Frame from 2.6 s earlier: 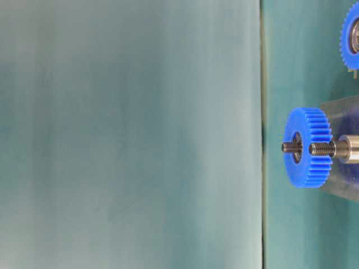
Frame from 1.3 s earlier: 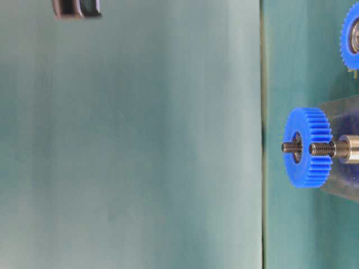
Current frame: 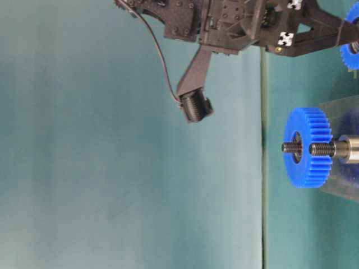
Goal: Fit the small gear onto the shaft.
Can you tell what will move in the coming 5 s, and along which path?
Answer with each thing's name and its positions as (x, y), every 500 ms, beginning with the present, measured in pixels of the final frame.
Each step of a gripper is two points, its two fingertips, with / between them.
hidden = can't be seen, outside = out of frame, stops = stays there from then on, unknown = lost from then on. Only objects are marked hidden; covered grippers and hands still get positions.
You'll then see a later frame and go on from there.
small blue gear: (358, 35) (358, 35) (339, 49) (330, 90) (321, 132) (317, 149) (323, 149) stops
robot's right gripper: (358, 42)/(331, 38) outside/(340, 38) (336, 52)/(326, 49) (273, 124)/(267, 118) (297, 155)/(289, 147) (299, 154)/(291, 146) (294, 166)/(279, 149) (289, 164)/(288, 164) (298, 131)/(297, 131) (275, 131)/(275, 131) (296, 166)/(296, 166)

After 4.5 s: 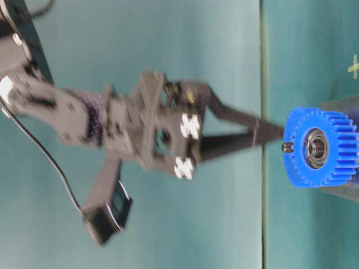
small blue gear: (325, 149) (325, 149) (325, 149) (329, 149) (335, 149) (338, 149) stops
robot's right gripper: (275, 132)/(274, 132) (296, 166)/(296, 166) (299, 125)/(299, 125) (294, 157)/(294, 157) (306, 131)/(305, 131) (275, 135)/(275, 135) (302, 154)/(302, 154) (314, 98)/(314, 98) (222, 92)/(222, 92) (224, 90)/(224, 90) (228, 86)/(226, 85)

